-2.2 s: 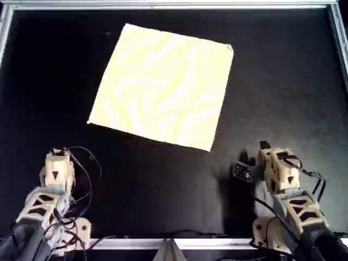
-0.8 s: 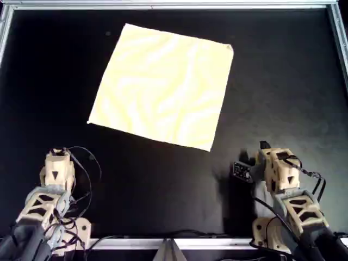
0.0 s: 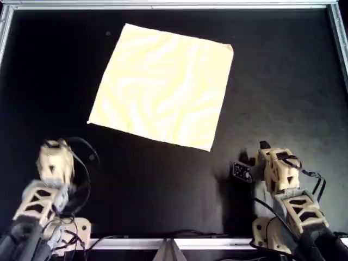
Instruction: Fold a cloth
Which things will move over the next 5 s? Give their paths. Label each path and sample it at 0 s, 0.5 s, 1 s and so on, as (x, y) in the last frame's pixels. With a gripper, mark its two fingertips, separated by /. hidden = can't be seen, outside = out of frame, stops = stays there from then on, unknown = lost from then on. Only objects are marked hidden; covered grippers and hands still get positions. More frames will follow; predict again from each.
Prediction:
left gripper: (62, 152)/(67, 152) (43, 129)/(62, 126) (59, 139)/(62, 138) (60, 140)/(64, 139) (65, 146)/(78, 140) (79, 138)/(91, 138) (87, 130)/(98, 132) (92, 122)/(101, 125) (95, 119)/(104, 121) (96, 119)/(103, 121) (99, 119)/(103, 120)
right gripper: (251, 160)/(262, 142) (260, 141)/(268, 128) (271, 122)/(282, 117) (269, 123)/(279, 117) (226, 155)/(231, 142) (211, 157)/(215, 145) (203, 153)/(208, 142) (201, 144)/(207, 136) (202, 141)/(206, 136) stops

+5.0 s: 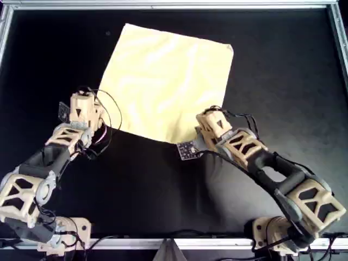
pale yellow cloth: (164, 87) (164, 87) (166, 92) (167, 97) (169, 109) (171, 95) (170, 85) (169, 77) (167, 71) stops
left gripper: (99, 119)/(103, 120) (104, 118)/(107, 119) (105, 125)/(107, 126) (105, 133)/(108, 134) (108, 151)/(111, 152) (112, 131)/(115, 132) (113, 103)/(115, 104) (113, 77)/(115, 78) (112, 56)/(115, 56) stops
right gripper: (202, 139)/(204, 136) (202, 138)/(205, 135) (208, 140)/(210, 138) (213, 144)/(216, 141) (222, 150)/(224, 147) (229, 117)/(232, 114) (228, 92)/(230, 90) (223, 71)/(226, 69) (220, 54)/(222, 52) stops

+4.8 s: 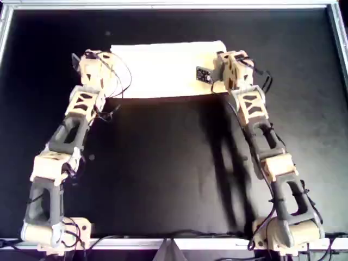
left gripper: (110, 56)/(113, 57) (110, 56)/(114, 57) (107, 55)/(114, 57) (99, 56)/(108, 57) (67, 68)/(77, 67) (62, 91)/(72, 89) (76, 121)/(84, 119) (69, 141)/(76, 139) (71, 140)/(79, 138) (82, 118)/(92, 116) (98, 104)/(108, 105)
right gripper: (218, 55)/(221, 53) (219, 57)/(221, 51) (219, 59)/(223, 51) (226, 63)/(232, 53) (254, 63)/(263, 50) (263, 90)/(270, 76) (258, 135)/(262, 122) (245, 158)/(254, 140) (249, 145)/(256, 130) (238, 117)/(245, 106) (229, 105)/(235, 95)

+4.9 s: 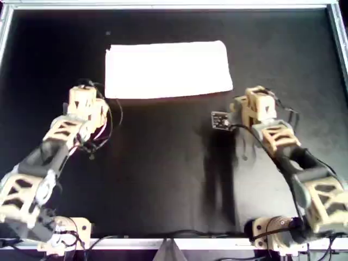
pale yellow cloth: (167, 71) (167, 71) (167, 70) (168, 70) (169, 80) (171, 94) (172, 104) (172, 109) (172, 113) stops
left gripper: (96, 106)/(107, 107) (104, 95)/(114, 96) (109, 90)/(115, 91) (111, 90)/(114, 91) (111, 100)/(114, 101) (110, 115)/(113, 116) (109, 124)/(112, 125) (103, 130)/(109, 131) (91, 135)/(100, 135) (79, 134)/(88, 130) (78, 135)/(86, 132)
right gripper: (231, 108)/(237, 98) (221, 95)/(227, 86) (219, 86)/(222, 77) (220, 83)/(223, 80) (224, 92)/(227, 89) (229, 107)/(231, 104) (232, 118)/(235, 116) (235, 128)/(238, 122) (239, 142)/(245, 128) (247, 150)/(253, 135) (250, 134)/(256, 126)

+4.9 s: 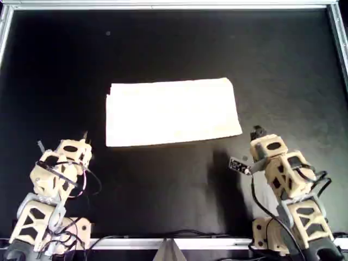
pale yellow cloth: (172, 113) (172, 113) (172, 113) (172, 113) (171, 112) (165, 110) (153, 107) (136, 113) (134, 115) stops
left gripper: (78, 135)/(86, 132) (78, 135)/(86, 132) (78, 135)/(86, 132) (78, 135)/(86, 132) (78, 135)/(86, 132) (77, 135)/(86, 131) (77, 133)/(85, 129) (77, 133)/(85, 129) (77, 133)/(85, 129) (77, 133)/(85, 129) (70, 131)/(78, 128)
right gripper: (252, 134)/(257, 127) (244, 133)/(249, 124) (235, 131)/(240, 121) (230, 129)/(234, 121) (228, 122)/(231, 119) (212, 107)/(215, 105) (172, 89)/(175, 86) (120, 109)/(122, 107) (116, 134)/(118, 130) (115, 140)/(117, 135) (111, 136)/(108, 125)

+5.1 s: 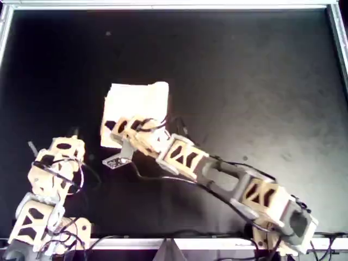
left gripper: (69, 131)/(77, 128) (68, 131)/(76, 128) (63, 132)/(71, 128) (57, 133)/(65, 129) (51, 134)/(59, 129) (55, 146)/(64, 143) (61, 160)/(72, 160) (65, 169)/(76, 170) stops
right gripper: (110, 135)/(106, 123) (147, 142)/(148, 129) (186, 145)/(189, 131) (225, 144)/(230, 130) (265, 143)/(271, 130) (272, 150)/(278, 138) (271, 158)/(277, 149) (270, 165)/(275, 156) stops

